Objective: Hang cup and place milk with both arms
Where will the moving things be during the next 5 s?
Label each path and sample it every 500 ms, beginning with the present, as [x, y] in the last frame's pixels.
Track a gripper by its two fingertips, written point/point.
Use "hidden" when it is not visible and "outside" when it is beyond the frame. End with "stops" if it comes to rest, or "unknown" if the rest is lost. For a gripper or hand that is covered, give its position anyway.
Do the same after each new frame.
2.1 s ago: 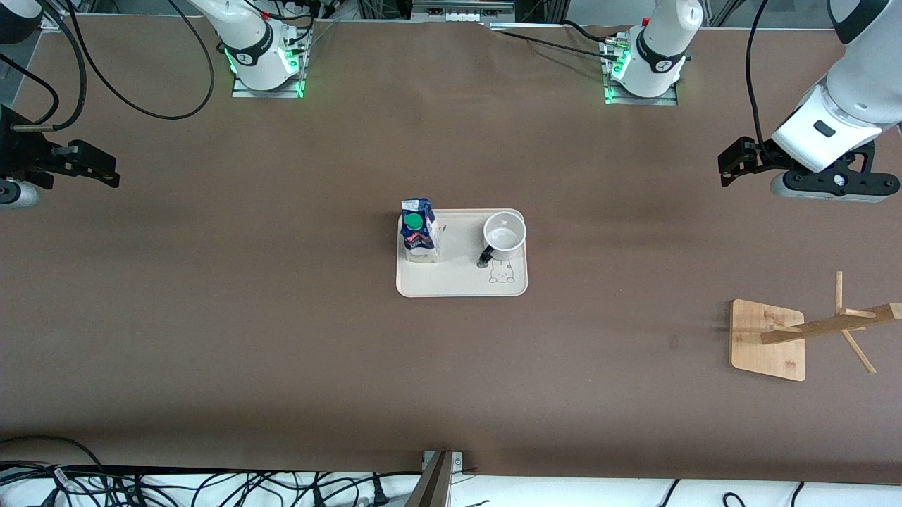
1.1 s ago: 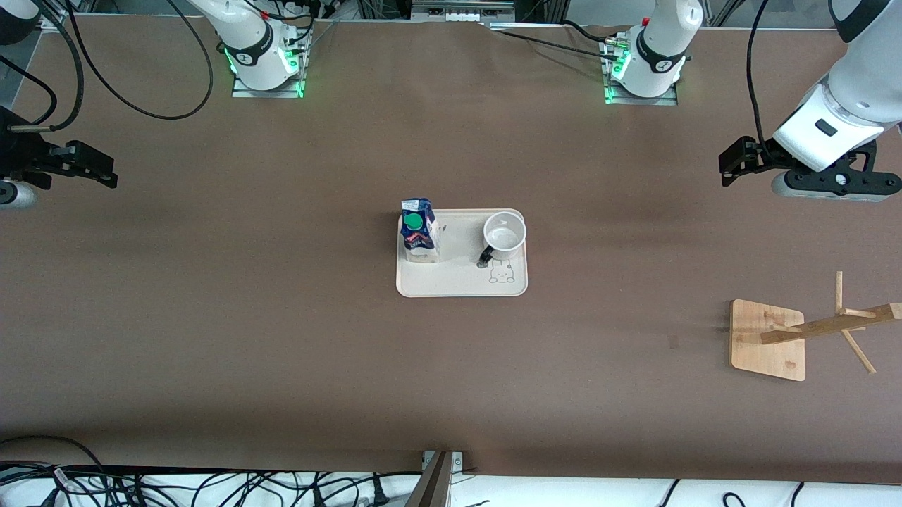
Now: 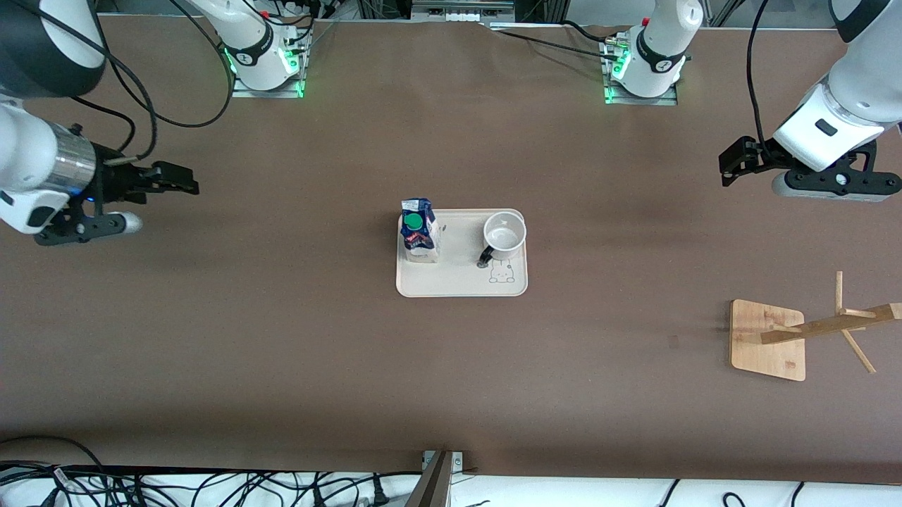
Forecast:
robot's right gripper: [148, 200]/[196, 191] [213, 233]/[256, 226] [285, 236]/[328, 240] [335, 232]/[377, 242] [361, 233]/[403, 237] [378, 226]/[421, 226] [382, 225]/[425, 222] [395, 220]/[436, 215] [393, 221]/[433, 215] [385, 227]/[425, 222] [387, 226]/[426, 221]

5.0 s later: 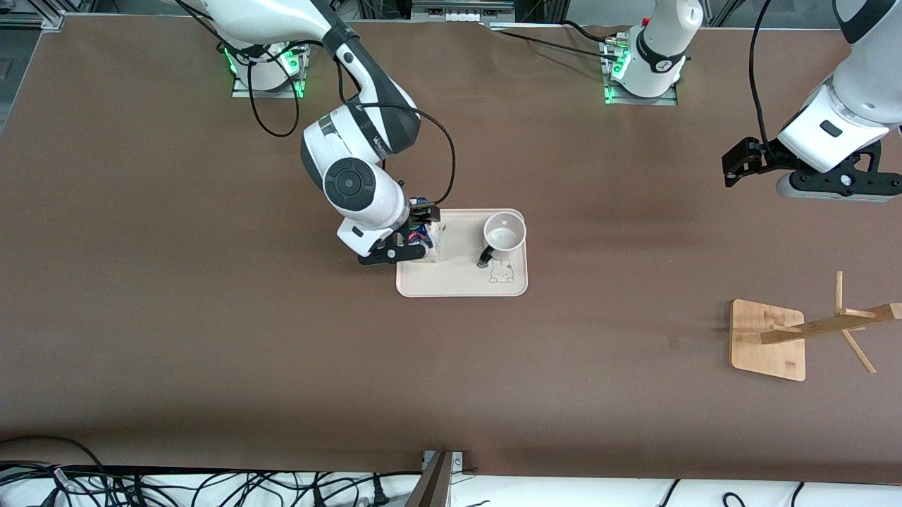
blue and white milk carton: [419, 231] [419, 231] [418, 230] [403, 226] [329, 215] [256, 203] [193, 201] [193, 205] [204, 222] [213, 231] [216, 235]
white smiley mug: [503, 235] [503, 235] [503, 235] [503, 235] [503, 235] [503, 235] [503, 235] [503, 235] [503, 235] [497, 239] [584, 259]
robot's left gripper: [729, 182]/[787, 185] [729, 182]/[787, 185] [720, 184]/[776, 188] [703, 200]/[757, 205] [660, 231]/[709, 235] [553, 243]/[598, 251] [494, 222]/[531, 242] [476, 195]/[503, 221] [488, 212]/[504, 228] [488, 220]/[489, 222] [516, 225]/[519, 226]
robot's right gripper: [387, 226]/[427, 222] [403, 230]/[428, 228] [411, 231]/[424, 229] [408, 223]/[422, 221] [336, 204]/[352, 204] [245, 198]/[262, 198] [174, 197]/[190, 196] [180, 204]/[195, 203] [194, 221]/[209, 220] [206, 231]/[219, 230] [206, 231]/[228, 229]

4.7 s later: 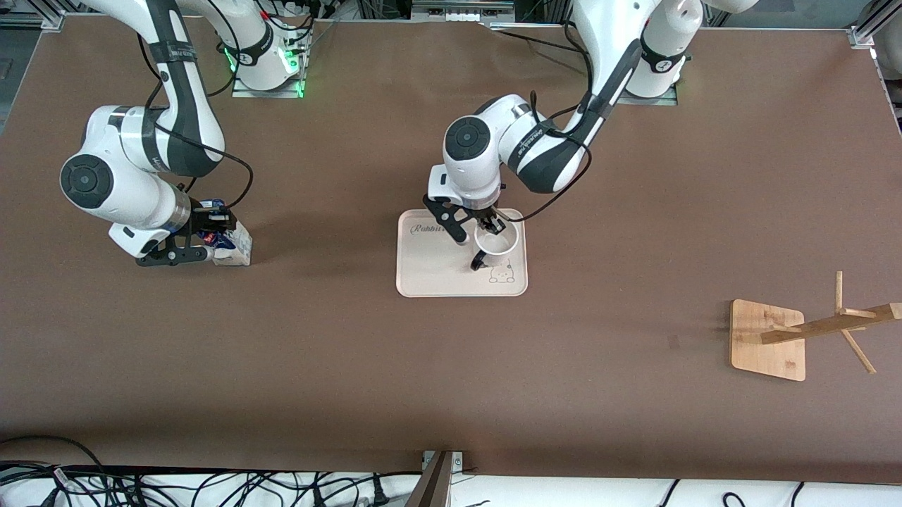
white smiley mug: [495, 239] [625, 268] [737, 281] [796, 271] [796, 270] [804, 278] [820, 284] [831, 303] [829, 333] stops
robot's left gripper: [483, 223]/[485, 225] [558, 235]/[561, 236] [734, 273]/[738, 273] [784, 262]/[788, 262] [779, 260]/[783, 261] [782, 263]/[786, 264] [813, 273]/[817, 274] [820, 273]/[832, 276] [780, 250]/[829, 259] [735, 228]/[791, 242] [741, 208]/[797, 209]
robot's right gripper: [210, 231]/[224, 230] [201, 232]/[231, 228] [180, 225]/[222, 219] [105, 200]/[157, 193] [66, 201]/[124, 195] [42, 209]/[102, 206] [33, 214]/[90, 209] [13, 212]/[74, 208] [29, 211]/[89, 212] [23, 202]/[84, 204] [19, 193]/[81, 195]

